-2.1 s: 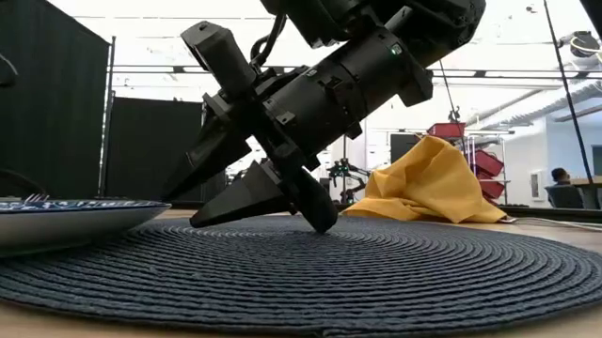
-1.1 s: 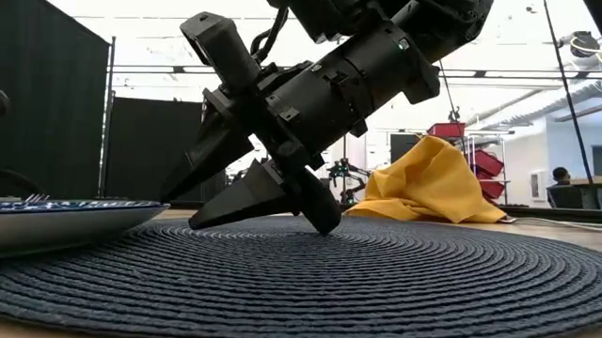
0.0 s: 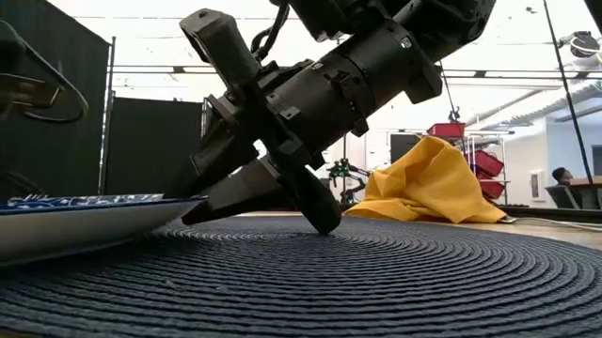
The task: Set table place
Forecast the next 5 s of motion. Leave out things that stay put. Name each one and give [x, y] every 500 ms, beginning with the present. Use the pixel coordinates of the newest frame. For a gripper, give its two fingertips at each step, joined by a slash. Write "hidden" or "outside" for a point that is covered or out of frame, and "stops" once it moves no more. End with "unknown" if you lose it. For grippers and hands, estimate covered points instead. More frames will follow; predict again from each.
blue patterned plate: [71, 226] [75, 222] [88, 206] [132, 183] [222, 171] [303, 186] [317, 200] [323, 217] [320, 220] stops
dark round woven placemat: [296, 280] [298, 275] [302, 272] [319, 266] [334, 262] [338, 261] [338, 256] [345, 243] [336, 243] stops
left gripper: outside [11, 191]/[5, 194] [32, 179]/[25, 182] [100, 147]/[95, 151] [193, 119]/[187, 123] [260, 150]/[255, 153] [279, 160]/[274, 164] [293, 142]/[287, 147] [290, 146]/[284, 152] [284, 148]/[278, 154] [239, 174]/[233, 179]
right gripper: [166, 198]/[184, 221] [173, 197]/[182, 211] [189, 164]/[199, 178] [245, 109]/[256, 117] [324, 96]/[336, 102] [393, 121]/[402, 127] [396, 156]/[404, 162] [406, 206]/[413, 208] [395, 206]/[402, 203] [390, 164]/[396, 162] [407, 136]/[412, 139]

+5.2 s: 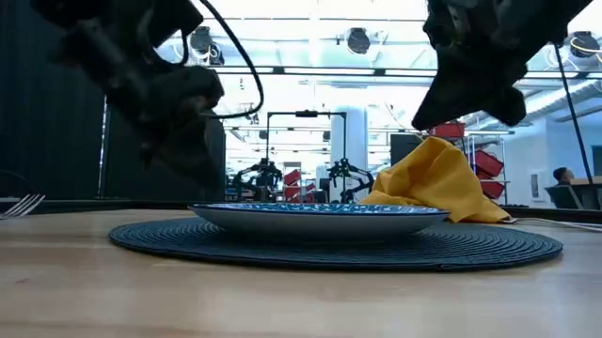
dark round woven placemat: [336, 243] [339, 243] [323, 245] [307, 247] stops
left gripper: [221, 185]/[214, 189] [214, 223]/[208, 223] [199, 213]/[192, 214] [184, 204]/[177, 206] [194, 171]/[188, 174] [210, 133]/[204, 137] [207, 97]/[202, 100] [222, 78]/[217, 82] [228, 71]/[223, 75] [225, 77]/[221, 81] [215, 89]/[210, 93]
right gripper: [414, 125]/[419, 130] [422, 150]/[428, 155] [421, 150]/[427, 154] [420, 149]/[425, 153] [407, 145]/[412, 150] [392, 140]/[396, 145] [390, 117]/[395, 123] [412, 110]/[416, 115] [417, 99]/[421, 104] [399, 90]/[404, 96] [386, 109]/[391, 119]

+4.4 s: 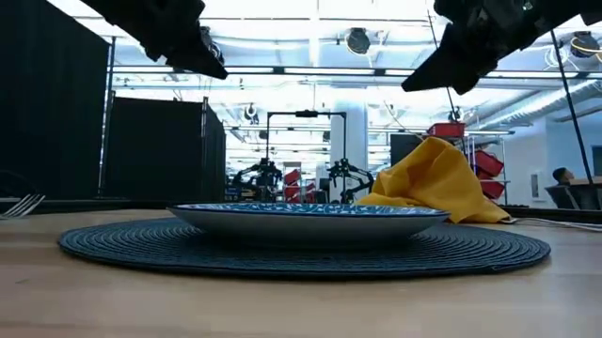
yellow cloth napkin: [434, 186] [434, 186] [434, 186] [434, 186] [434, 186] [434, 186] [434, 186] [432, 189] [430, 191] [421, 186] [384, 165]
metal spoon: [547, 223] [547, 223] [547, 223] [547, 223] [547, 223] [547, 223] [547, 223] [546, 223] [531, 221] [520, 220] [517, 220]
left gripper: [228, 75]/[223, 79] [217, 86]/[212, 91] [216, 95]/[211, 100] [219, 103]/[214, 107] [218, 111]/[214, 115] [220, 114]/[215, 118] [221, 115]/[216, 118] [220, 115]/[216, 118] [220, 115]/[215, 119] [220, 115]/[215, 119] [226, 107]/[220, 112]
right gripper: [402, 86]/[406, 91] [388, 105]/[394, 115] [404, 138]/[410, 145] [442, 156]/[450, 158] [481, 142]/[496, 142] [504, 161]/[512, 161] [494, 181]/[499, 180] [485, 204]/[491, 199] [483, 209]/[486, 205] [462, 182]/[467, 180] [374, 101]/[378, 102]

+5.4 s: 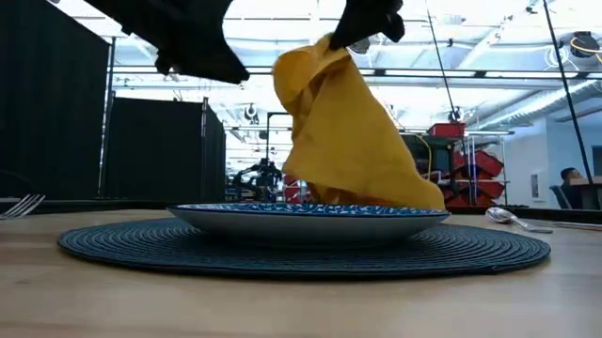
yellow cloth napkin: [354, 139] [335, 130] [342, 134] [348, 140] [348, 141] [344, 139] [340, 137] [337, 133] [336, 131] [335, 130] [324, 133]
left gripper: [248, 75]/[239, 83] [256, 93]/[250, 97] [265, 90]/[258, 93] [275, 89]/[266, 93] [278, 92]/[269, 96] [276, 96]/[267, 102] [275, 100]/[265, 107] [274, 102]/[265, 109] [271, 108]/[263, 114] [267, 116]/[261, 120] [262, 91]/[258, 94]
right gripper: [330, 46]/[334, 49] [314, 26]/[318, 30] [320, 36]/[324, 39] [327, 50]/[330, 53] [327, 55]/[331, 57] [323, 50]/[327, 53] [320, 46]/[324, 49] [315, 39]/[319, 42] [312, 34]/[316, 38] stops

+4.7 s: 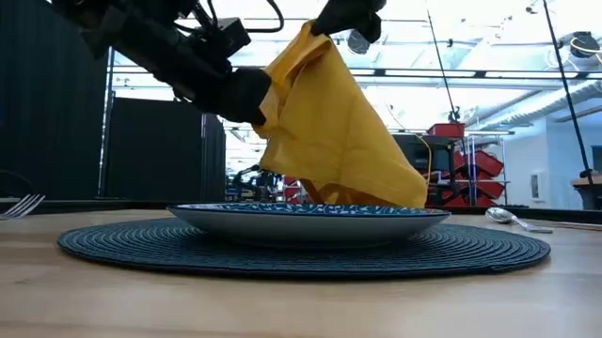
yellow cloth napkin: [335, 130] [317, 135] [299, 141] [284, 146] [281, 147] [277, 135] [271, 130] [263, 135] [255, 143] [258, 146] [259, 146]
left gripper: [265, 119]/[261, 123] [260, 72]/[256, 75] [255, 24]/[251, 28] [241, 7]/[237, 10] [233, 15]/[230, 19] outside outside outside [194, 12]/[190, 16] [189, 25]/[186, 29] [186, 39]/[182, 43]
right gripper: [310, 31]/[314, 35] [310, 34]/[315, 41] [310, 36]/[317, 48] [268, 64]/[283, 79] [220, 73]/[231, 87] [239, 119]/[247, 125] [277, 98]/[282, 102] [259, 64]/[265, 72] [226, 82]/[233, 90] [239, 184]/[243, 187] [265, 175]/[270, 178]

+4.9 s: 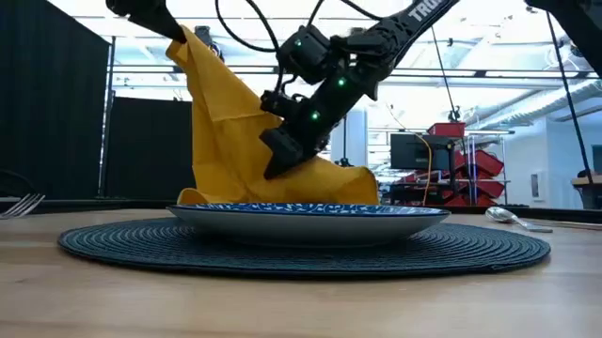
yellow cloth napkin: [260, 146] [257, 146] [254, 146] [252, 148] [249, 150] [248, 151] [246, 156] [256, 154] [273, 137] [259, 130] [243, 128]
left gripper: [186, 38]/[182, 42] [185, 41]/[181, 45] [183, 44]/[180, 48] [184, 46]/[180, 50] [185, 49]/[181, 53] [184, 51]/[181, 54] [181, 61]/[177, 65] [176, 64]/[172, 68] stops
right gripper: [264, 176]/[269, 178] [266, 172]/[271, 175] [268, 169]/[274, 172] [273, 184]/[281, 187] [278, 200]/[288, 202] [281, 207]/[287, 208] [278, 194]/[283, 196] [277, 132]/[281, 134] [292, 85]/[296, 86] [266, 61]/[271, 63] [258, 52]/[262, 54]

